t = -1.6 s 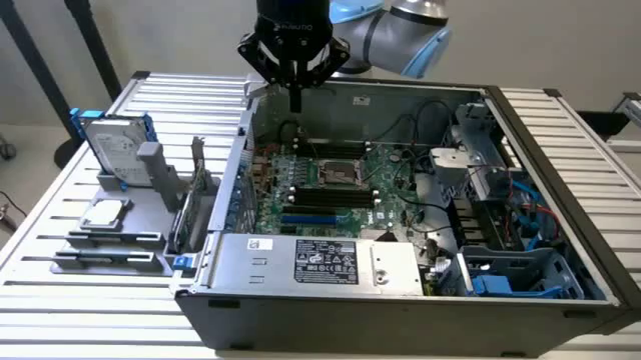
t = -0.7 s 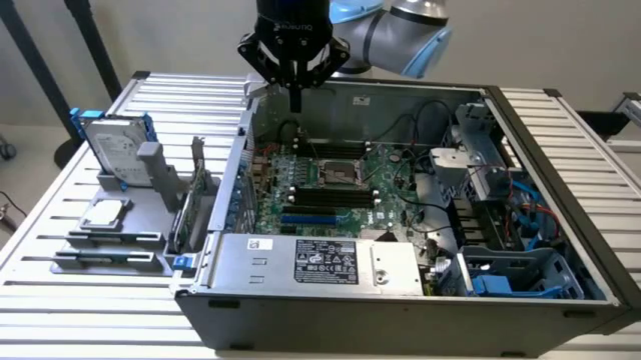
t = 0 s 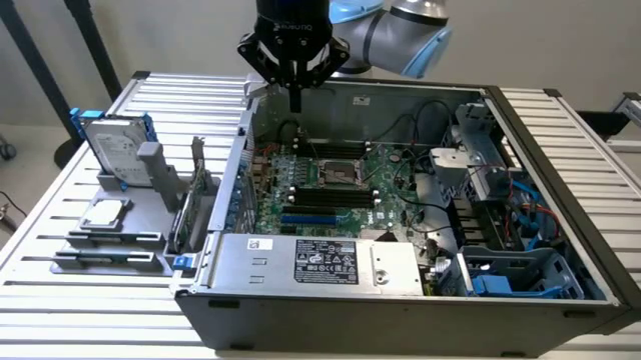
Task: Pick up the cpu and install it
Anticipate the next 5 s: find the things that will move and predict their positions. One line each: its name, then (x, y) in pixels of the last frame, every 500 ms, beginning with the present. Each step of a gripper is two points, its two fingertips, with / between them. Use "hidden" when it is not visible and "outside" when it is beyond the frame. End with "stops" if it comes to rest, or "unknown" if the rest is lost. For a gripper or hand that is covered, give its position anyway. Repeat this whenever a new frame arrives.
gripper: (294, 109)/(294, 109) (279, 106)/(278, 106) (262, 105)/(262, 105) (246, 106)/(245, 106) (229, 108)/(229, 108) (212, 110)/(212, 110) (196, 112)/(196, 112) (179, 114)/(179, 114) (163, 117)/(163, 117) (147, 119)/(146, 119) (131, 121)/(130, 121)

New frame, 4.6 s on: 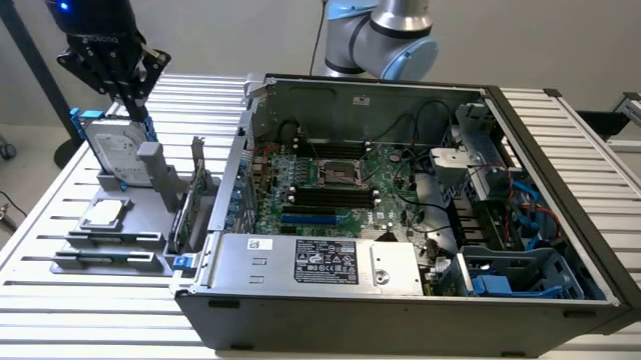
gripper: (144, 119)/(143, 119) (127, 121)/(127, 121) (111, 123)/(111, 123) (95, 125)/(95, 125) (79, 127)/(79, 127) (70, 127)/(69, 127) (70, 127)/(70, 127) (70, 127)/(70, 127) (72, 127)/(68, 127) (79, 127)/(59, 126) (82, 128)/(50, 126)

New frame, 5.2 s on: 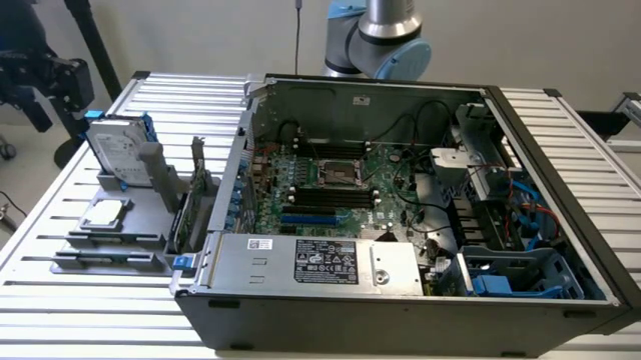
gripper: (83, 131)/(48, 129) (83, 139)/(48, 137) (82, 148)/(47, 147) (83, 157)/(47, 155) (86, 162)/(50, 160) (92, 166)/(56, 165) (95, 170)/(59, 171) (101, 174)/(65, 175) (104, 178)/(69, 178) (107, 181)/(73, 181) (107, 185)/(74, 184)

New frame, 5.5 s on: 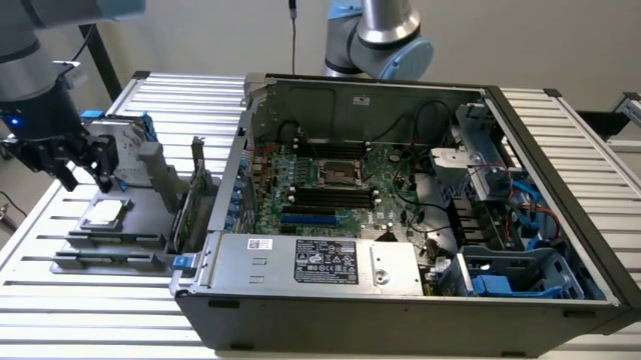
gripper: (107, 189)/(75, 188) (109, 193)/(78, 192) (112, 197)/(81, 195) (114, 201)/(83, 200) (117, 206)/(86, 204) (117, 206)/(87, 204) (118, 207)/(87, 206) stops

